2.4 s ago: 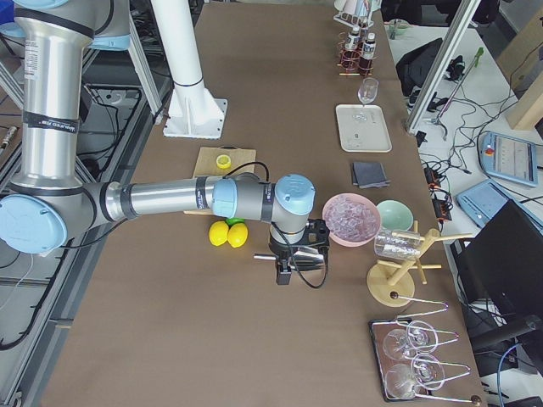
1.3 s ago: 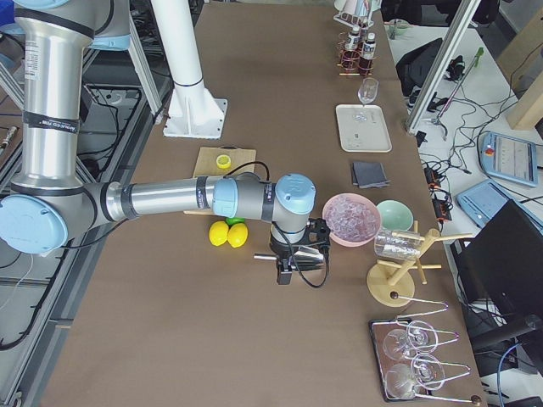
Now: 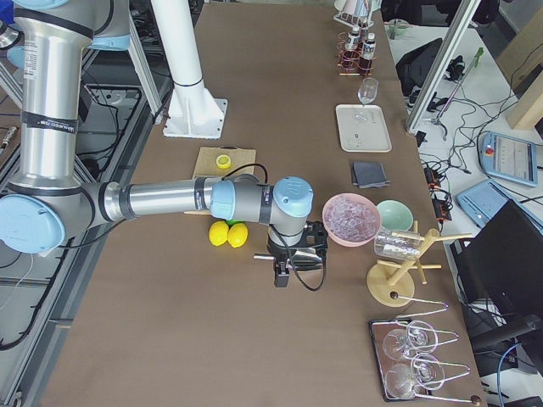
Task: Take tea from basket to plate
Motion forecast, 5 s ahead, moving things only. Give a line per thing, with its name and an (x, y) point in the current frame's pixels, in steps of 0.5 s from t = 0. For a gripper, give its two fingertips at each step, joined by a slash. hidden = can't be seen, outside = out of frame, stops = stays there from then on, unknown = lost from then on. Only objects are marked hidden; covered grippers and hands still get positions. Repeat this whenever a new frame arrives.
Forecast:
dark tea bottle with white cap: (367, 54) (367, 54) (367, 54) (367, 54) (367, 54) (367, 54) (367, 52) (360, 43) (349, 38) (337, 35) (324, 41)
copper wire bottle basket: (356, 53) (356, 53) (356, 53) (356, 53) (356, 53) (356, 53) (354, 50) (347, 42) (336, 36) (325, 33) (312, 38)
robot's left gripper: outside outside outside/(356, 2) (377, 1)/(359, 5) (376, 3)/(359, 6) (373, 6)/(361, 8) (369, 6)/(364, 7) outside outside outside outside

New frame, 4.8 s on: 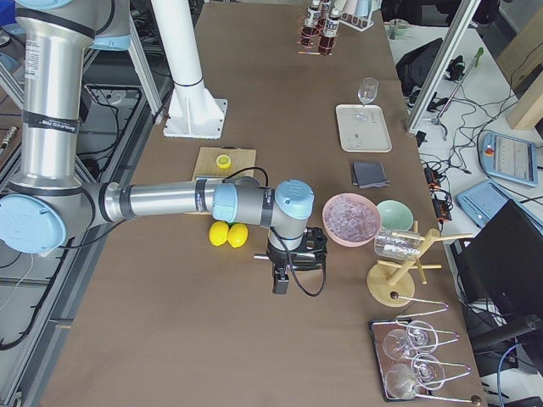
dark tea bottle with white cap: (329, 33) (314, 56) (300, 79) (293, 92) (291, 97) (290, 102) (290, 105) stops
copper wire bottle basket: (316, 31) (302, 54) (287, 77) (280, 89) (277, 93) (276, 99) (276, 102) (277, 103) stops
robot's left gripper: outside (313, 7)/(309, 7) (298, 31)/(293, 31) (290, 39)/(285, 38) (285, 46)/(280, 45) (283, 53)/(277, 52) (284, 57)/(279, 57) (284, 58)/(279, 58) stops
robot's right gripper: (274, 262)/(277, 291) (274, 261)/(276, 290) (275, 261)/(276, 290) (274, 265)/(275, 295) (280, 259)/(283, 288) (310, 228)/(310, 255) (336, 175)/(331, 197) (342, 124)/(333, 141) (330, 93)/(320, 106) (306, 84)/(297, 96) (299, 87)/(291, 97)

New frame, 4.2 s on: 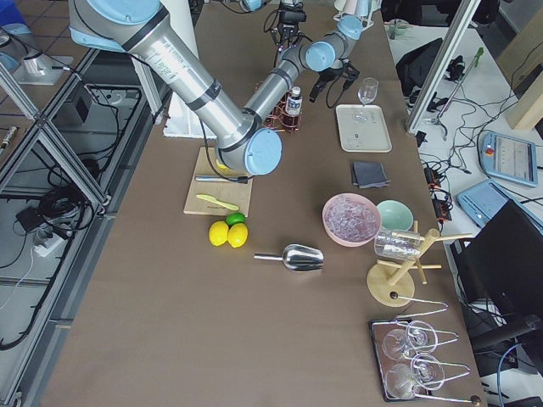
dark tea bottle with white cap: (292, 109) (293, 109) (294, 108) (295, 106) (306, 97) (318, 87) (338, 102) (360, 120) (369, 125) (368, 125) (373, 125)
copper wire bottle basket: (278, 105) (279, 105) (280, 105) (281, 104) (282, 103) (282, 103) (287, 99) (292, 94) (301, 77) (321, 47) (332, 32)
robot's left gripper: (286, 61)/(281, 61) (287, 61)/(281, 61) (287, 61)/(282, 61) (286, 61)/(281, 61) (286, 61)/(281, 61) (287, 60)/(282, 60) (288, 57)/(283, 56) (294, 46)/(288, 46) (308, 27)/(303, 28) outside outside
robot's right gripper: (322, 89)/(312, 102) (303, 84)/(294, 96) (298, 89)/(292, 96) (299, 89)/(295, 93) (305, 69)/(301, 74) (321, 61)/(316, 66) (353, 84)/(349, 89) (367, 101)/(364, 106) (373, 104)/(370, 110) (370, 105)/(367, 110) (372, 97)/(367, 111)

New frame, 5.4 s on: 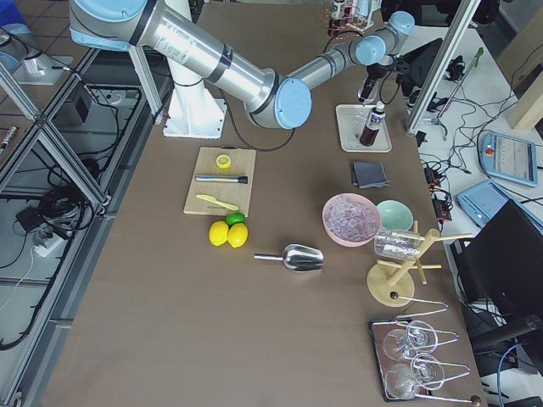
copper wire bottle basket: (348, 19) (354, 24) (360, 29) (365, 35) (364, 40) (363, 45) (363, 48) stops
robot's left gripper: outside outside outside outside outside outside outside/(375, 1) outside/(372, 1) outside outside outside
robot's right gripper: (367, 87)/(361, 102) (350, 91)/(346, 106) (322, 125)/(323, 142) (297, 182)/(302, 203) (275, 229)/(276, 254) (263, 250)/(264, 277) (262, 258)/(263, 287) (264, 262)/(265, 291) (263, 268)/(262, 297) (259, 268)/(257, 298) (254, 272)/(251, 302)

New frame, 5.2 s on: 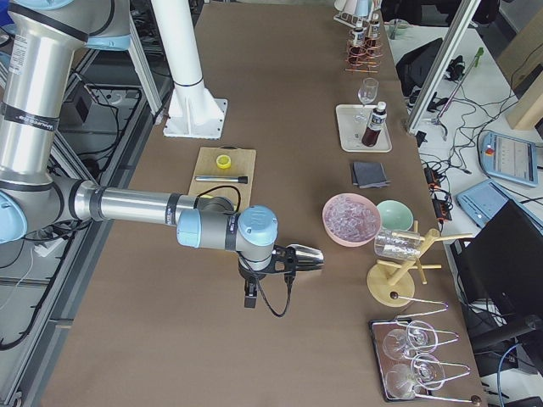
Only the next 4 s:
robot's right gripper: (253, 272)/(250, 302) (257, 266)/(254, 295) (258, 263)/(255, 291) (264, 261)/(261, 290) stops

